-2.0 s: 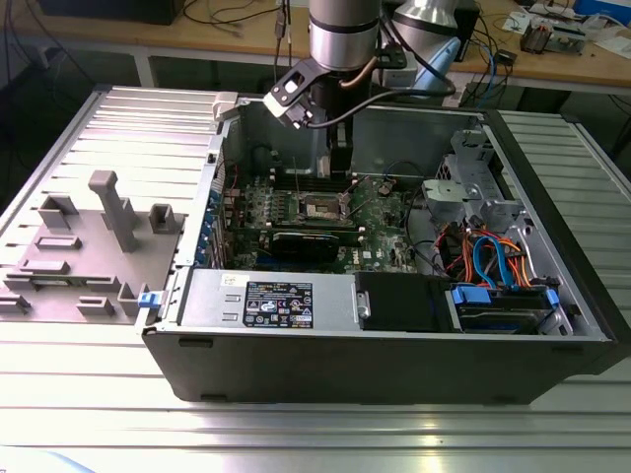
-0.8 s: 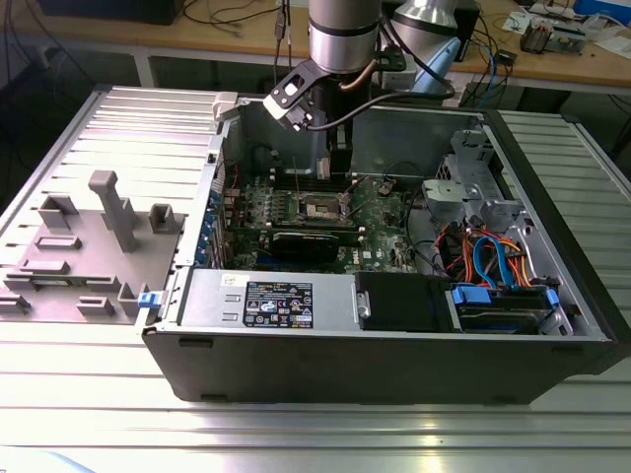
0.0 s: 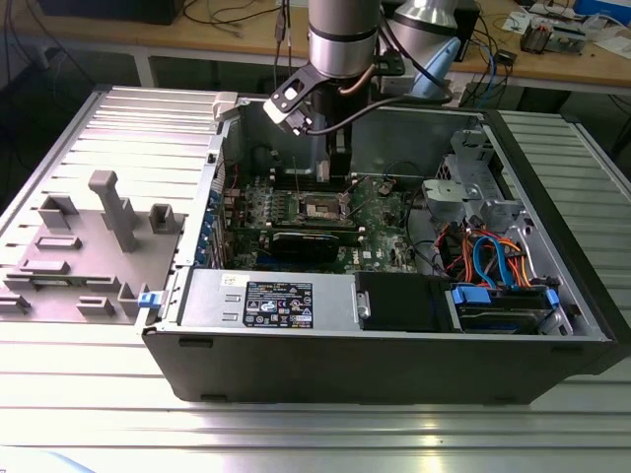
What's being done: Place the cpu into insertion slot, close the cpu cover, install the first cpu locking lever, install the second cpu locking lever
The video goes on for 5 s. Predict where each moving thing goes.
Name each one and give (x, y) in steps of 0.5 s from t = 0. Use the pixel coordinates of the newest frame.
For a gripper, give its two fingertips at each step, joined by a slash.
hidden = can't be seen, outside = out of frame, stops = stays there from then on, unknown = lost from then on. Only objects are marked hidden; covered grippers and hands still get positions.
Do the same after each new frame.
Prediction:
silver CPU chip: (333, 171) (332, 176) (331, 181) (330, 184) (329, 186) (328, 188) (328, 190) (326, 195) (323, 203) stops
gripper: (336, 183)/(335, 163) (334, 189)/(332, 169) (333, 195)/(331, 175) (331, 201)/(330, 181) (331, 202)/(329, 182) (331, 202)/(329, 183) (330, 203)/(329, 183) (328, 207)/(326, 188) (325, 215)/(324, 195) stops

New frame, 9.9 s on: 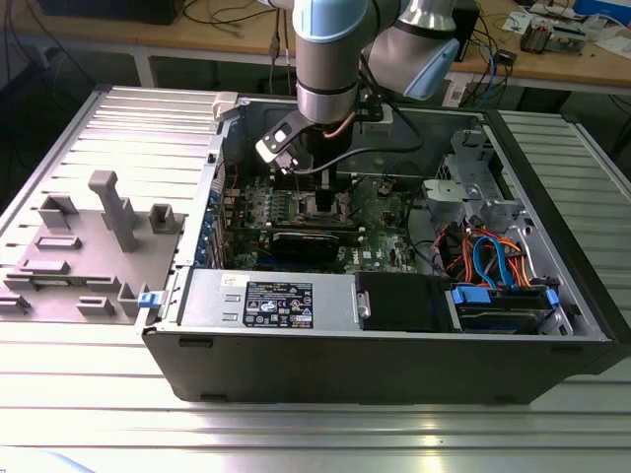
gripper: (324, 210)/(323, 195) (323, 204)/(323, 201) (323, 203)/(323, 203) (323, 203)/(323, 203) (323, 202)/(323, 201) (323, 200)/(323, 200) stops

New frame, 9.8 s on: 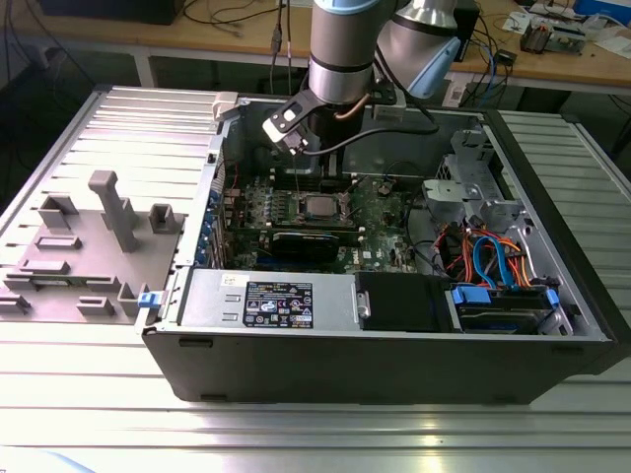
gripper: (327, 191)/(327, 191) (326, 191)/(326, 191) (327, 190)/(327, 190) (327, 188)/(327, 187) (327, 186)/(327, 185) (327, 183)/(327, 183) (328, 182)/(328, 182) (328, 182)/(328, 182) (328, 181)/(328, 180) (328, 180)/(328, 180) (329, 174)/(329, 173)

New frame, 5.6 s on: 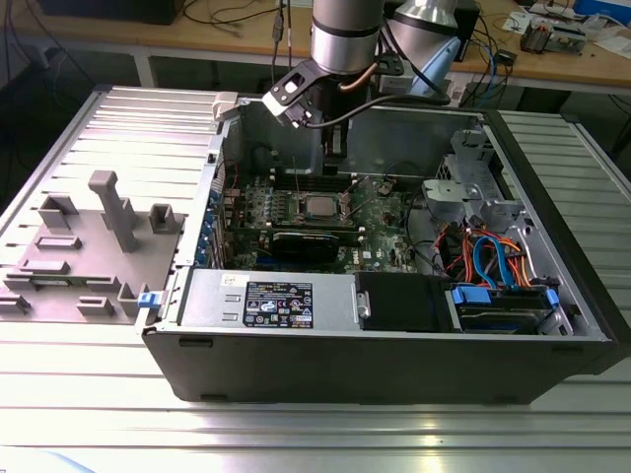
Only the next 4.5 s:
gripper: (329, 173)/(329, 173) (329, 173)/(329, 173) (329, 173)/(329, 173) (331, 173)/(331, 173) (334, 173)/(334, 173) (338, 174)/(338, 173) stops

